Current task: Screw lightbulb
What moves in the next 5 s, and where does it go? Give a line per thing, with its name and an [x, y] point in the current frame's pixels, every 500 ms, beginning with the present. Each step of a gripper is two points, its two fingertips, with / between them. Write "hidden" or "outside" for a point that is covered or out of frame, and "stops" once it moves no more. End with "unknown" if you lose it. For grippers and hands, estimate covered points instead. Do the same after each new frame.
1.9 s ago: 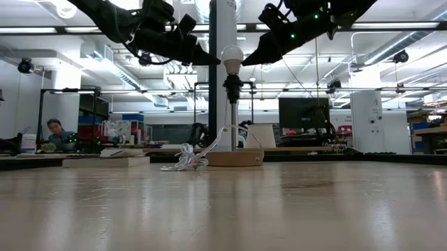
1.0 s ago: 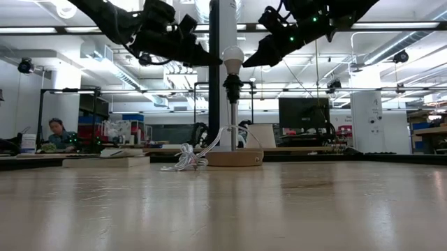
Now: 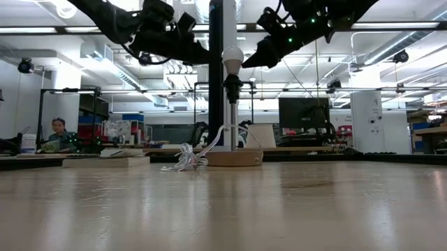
robot's left gripper: [221, 60]/[221, 60] [219, 67]/[219, 67] [222, 56]/[222, 56] [222, 65]/[222, 65] [221, 63]/[221, 63] [221, 62]/[221, 62] [218, 69]/[218, 69] [219, 62]/[219, 62] [221, 61]/[221, 61] [222, 58]/[222, 58] [220, 63]/[220, 63]

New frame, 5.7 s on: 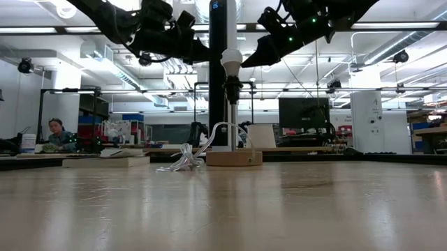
robot's left gripper: [222, 57]/[222, 57] [221, 61]/[221, 61] [224, 66]/[224, 66] [219, 70]/[219, 70] [221, 55]/[221, 55] [223, 59]/[223, 59] [223, 62]/[223, 62] [223, 63]/[223, 63] [221, 58]/[221, 58] [222, 54]/[222, 54] [222, 60]/[222, 60]
robot's right gripper: [242, 64]/[242, 64] [245, 65]/[245, 65] [242, 64]/[242, 64] [245, 67]/[245, 67] [245, 63]/[245, 63] [244, 62]/[244, 62] [244, 60]/[244, 60] [244, 58]/[244, 58] [252, 64]/[252, 64] [245, 65]/[245, 65] [242, 63]/[242, 63]

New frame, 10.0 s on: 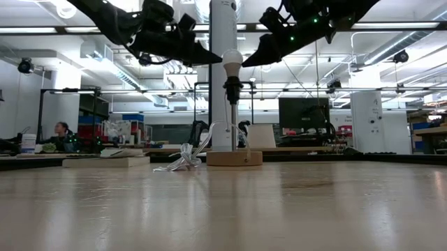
bundled power cord: [193, 151] [193, 151] [193, 151] [193, 151] [193, 151] [191, 151] [190, 151] [190, 151] [184, 151] [172, 151] [163, 151]

